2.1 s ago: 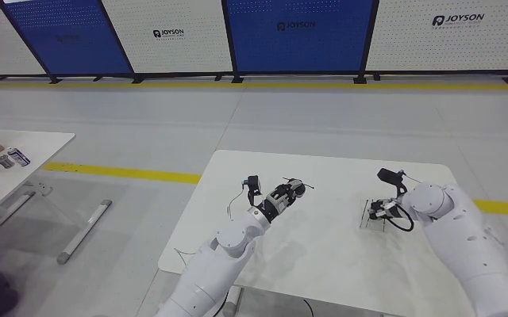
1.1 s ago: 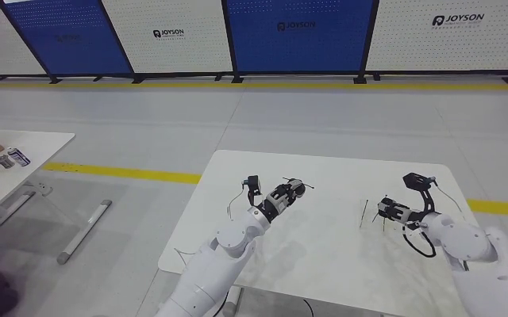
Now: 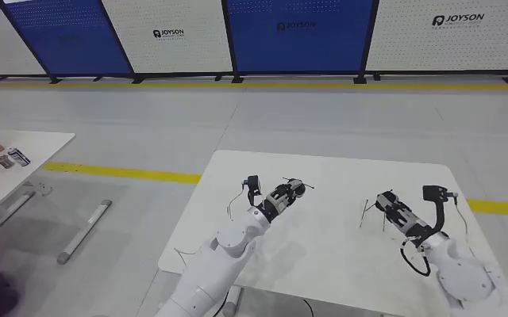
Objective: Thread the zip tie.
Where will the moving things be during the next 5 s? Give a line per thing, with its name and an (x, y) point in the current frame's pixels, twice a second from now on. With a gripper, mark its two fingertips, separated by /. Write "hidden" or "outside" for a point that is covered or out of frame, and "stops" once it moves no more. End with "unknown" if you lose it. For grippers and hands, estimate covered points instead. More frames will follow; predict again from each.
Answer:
black zip tie: (298, 183) (298, 183) (298, 183) (298, 184) (297, 185) (299, 186) (301, 187) (304, 190) (306, 193) stops
black zip tie: (379, 201) (385, 185) (386, 185) (381, 185) (369, 187) (365, 189) (359, 192) (358, 195) (359, 197) (352, 198) (350, 198)
robot's left gripper: (302, 179)/(302, 179) (302, 179)/(302, 179) (302, 179)/(302, 179) (302, 179)/(302, 179) (300, 182)/(300, 182) (300, 182)/(300, 182) (304, 183)/(304, 183) (305, 185)/(305, 184) (309, 190)/(310, 189) stops
robot's right gripper: (376, 195)/(376, 196) (385, 180)/(385, 180) (385, 179)/(385, 180) (385, 179)/(385, 180) (368, 182)/(368, 182) (368, 182)/(368, 182) (359, 187)/(359, 187) (358, 189)/(358, 189) (360, 192)/(360, 192) (353, 193)/(353, 193) (348, 195)/(348, 195)

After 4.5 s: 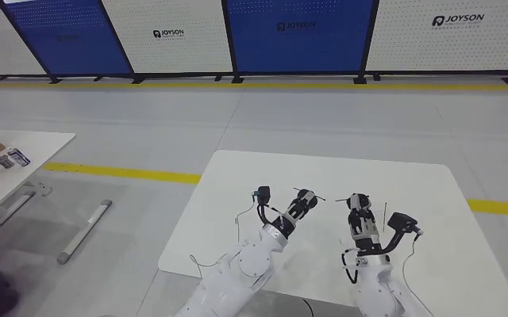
black zip tie: (352, 198) (350, 198) (347, 198) (344, 198) stops
robot's right gripper: (353, 193)/(353, 193) (348, 195)/(348, 195) (346, 192)/(346, 192) stops

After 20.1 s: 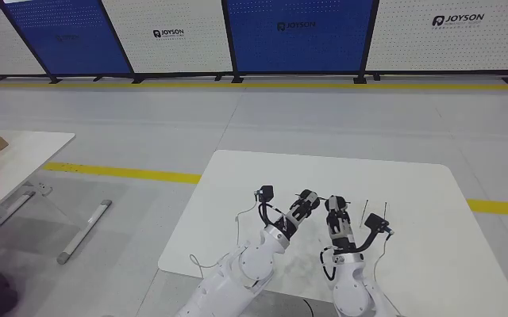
black zip tie: (333, 201) (332, 198) (327, 193) (326, 190) (325, 188) (324, 187) (326, 187) (328, 187) stops
robot's right gripper: (331, 195)/(331, 195) (330, 194)/(334, 196) (336, 199)/(353, 209) (346, 196)/(371, 205) (331, 197)/(376, 194) (323, 202)/(363, 187) (321, 199)/(358, 190) (315, 203)/(352, 192) (316, 201)/(349, 192) (316, 199)/(339, 192) (317, 196)/(336, 191)

